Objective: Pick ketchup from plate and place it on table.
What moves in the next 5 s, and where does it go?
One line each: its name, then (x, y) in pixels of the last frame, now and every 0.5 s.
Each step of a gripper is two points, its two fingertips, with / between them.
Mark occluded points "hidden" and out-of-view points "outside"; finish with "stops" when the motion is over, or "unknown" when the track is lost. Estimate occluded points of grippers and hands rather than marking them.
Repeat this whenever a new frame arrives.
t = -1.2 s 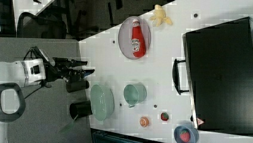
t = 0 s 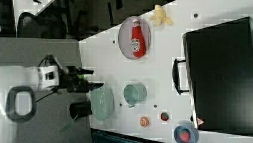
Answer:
red ketchup bottle: (138, 39) (138, 39) (138, 39) (138, 39) (138, 39) (137, 38) (135, 36) (127, 38) (123, 43) (128, 56) (134, 69)
black robot gripper: (93, 72)/(103, 85) (106, 65)/(114, 73) (119, 58)/(124, 61) (130, 52)/(134, 53) (139, 46)/(144, 48) (141, 44)/(145, 46) (141, 43)/(145, 44) (132, 46)/(136, 47) (128, 52)/(132, 54) (133, 67)/(137, 68) (139, 81)/(143, 82)

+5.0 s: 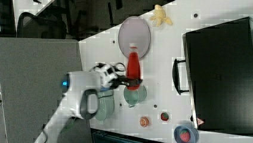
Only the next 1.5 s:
red ketchup bottle: (134, 68) (144, 72) (151, 73) (153, 71)
black robot gripper: (138, 81)/(142, 82) (148, 82)/(152, 84) (147, 79)/(152, 80) (139, 75)/(144, 72)

